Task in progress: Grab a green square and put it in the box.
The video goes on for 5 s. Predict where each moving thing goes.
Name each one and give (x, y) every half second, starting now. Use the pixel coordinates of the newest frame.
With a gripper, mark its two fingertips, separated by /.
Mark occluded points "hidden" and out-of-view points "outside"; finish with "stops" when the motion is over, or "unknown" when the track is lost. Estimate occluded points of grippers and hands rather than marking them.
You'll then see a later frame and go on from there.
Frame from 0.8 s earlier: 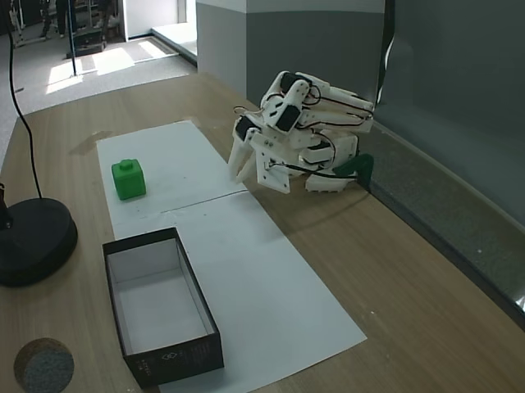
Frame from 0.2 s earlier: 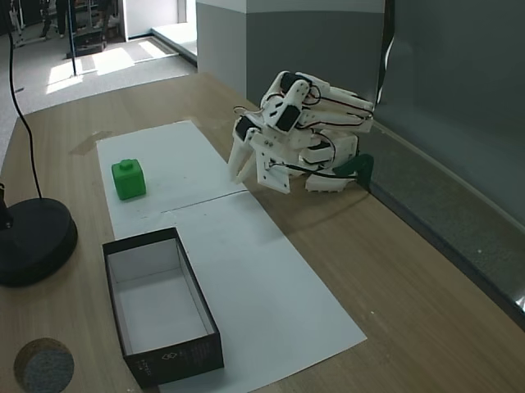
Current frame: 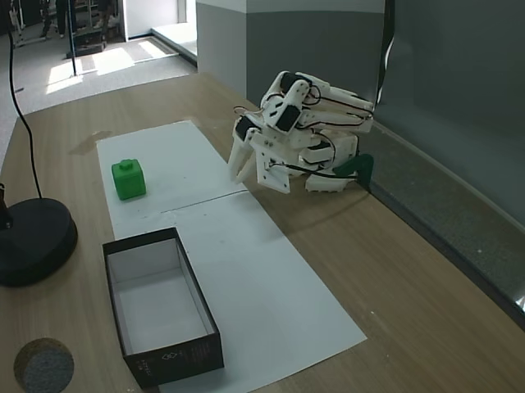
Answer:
green toy block: (129, 179) (129, 179) (129, 179) (131, 179) (133, 179) (137, 182) (146, 190) (154, 198) (161, 282) (163, 299) (163, 299)
gripper: (234, 183)/(234, 183) (211, 168)/(210, 168) (193, 125)/(173, 101) (166, 144)/(121, 136) (147, 165)/(105, 162) (142, 174)/(128, 173) (133, 133)/(116, 129) (163, 184)/(148, 183) (167, 233)/(136, 239) (168, 173)/(165, 172) (235, 15)/(235, 15)

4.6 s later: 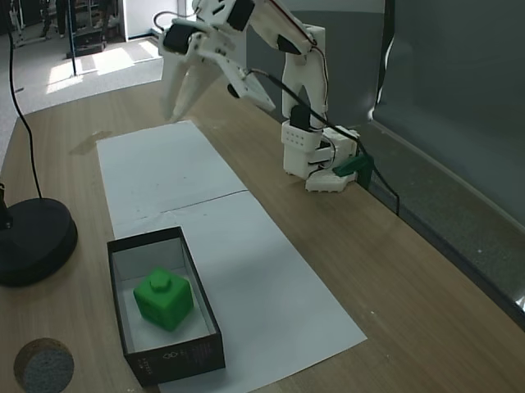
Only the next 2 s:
gripper: (170, 121)/(169, 121) (245, 25)/(245, 25) (236, 79)/(236, 79) (211, 125)/(211, 125) (233, 184)/(233, 184)

